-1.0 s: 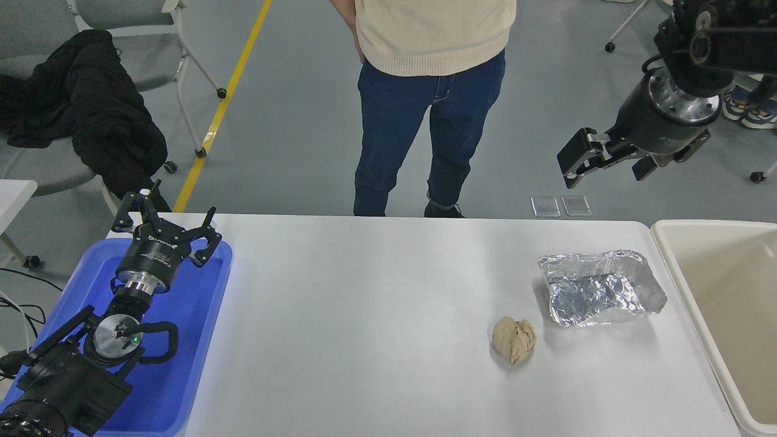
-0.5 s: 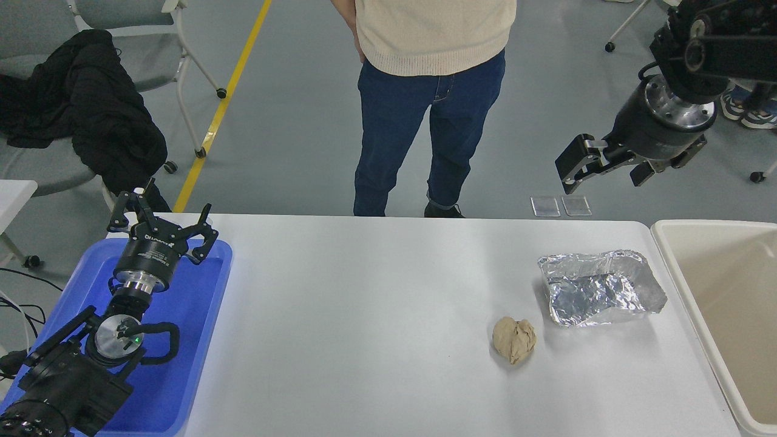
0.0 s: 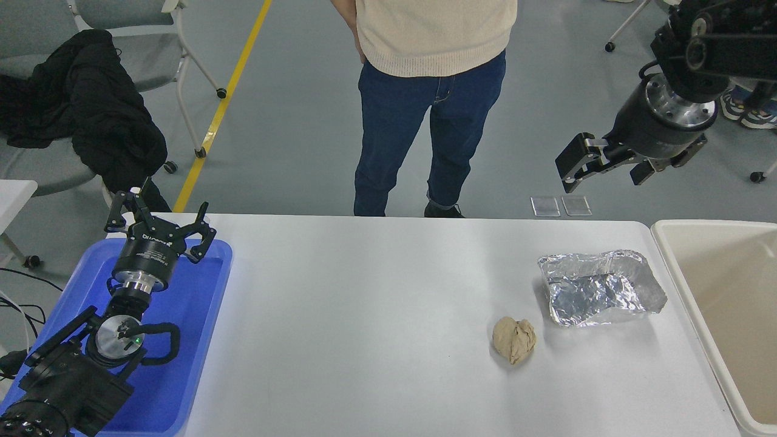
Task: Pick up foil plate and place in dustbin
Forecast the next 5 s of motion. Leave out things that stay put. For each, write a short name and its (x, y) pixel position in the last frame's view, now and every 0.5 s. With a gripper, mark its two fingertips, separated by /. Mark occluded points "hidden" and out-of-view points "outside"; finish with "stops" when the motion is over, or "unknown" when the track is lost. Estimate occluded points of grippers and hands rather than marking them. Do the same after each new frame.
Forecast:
crumpled aluminum foil plate: (601, 288) (601, 288) (601, 288) (601, 288) (601, 288) (601, 288) (601, 288) (601, 288) (601, 287) (612, 283) (648, 261)
robot's right gripper: (571, 185)/(634, 178) (574, 186)/(636, 182) (598, 224)/(658, 232) (609, 265)/(665, 279) (648, 264)/(705, 269) (645, 276)/(698, 281) (636, 271)/(685, 284) (642, 280)/(686, 293) (659, 293)/(659, 293) (668, 295)/(668, 295) (718, 271)/(718, 271)

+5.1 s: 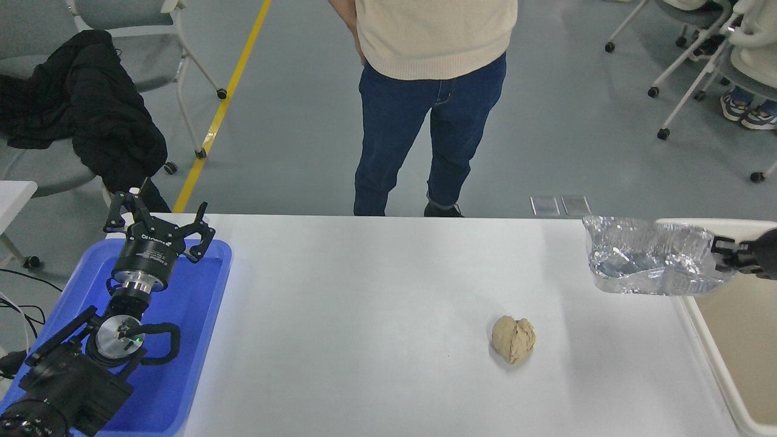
crumpled aluminum foil plate: (656, 256) (660, 212) (706, 164) (750, 163) hidden hidden (774, 291) (770, 290) hidden hidden hidden
robot's right gripper: (724, 265)/(724, 265) (741, 216)/(741, 216) outside outside outside outside outside outside outside outside outside

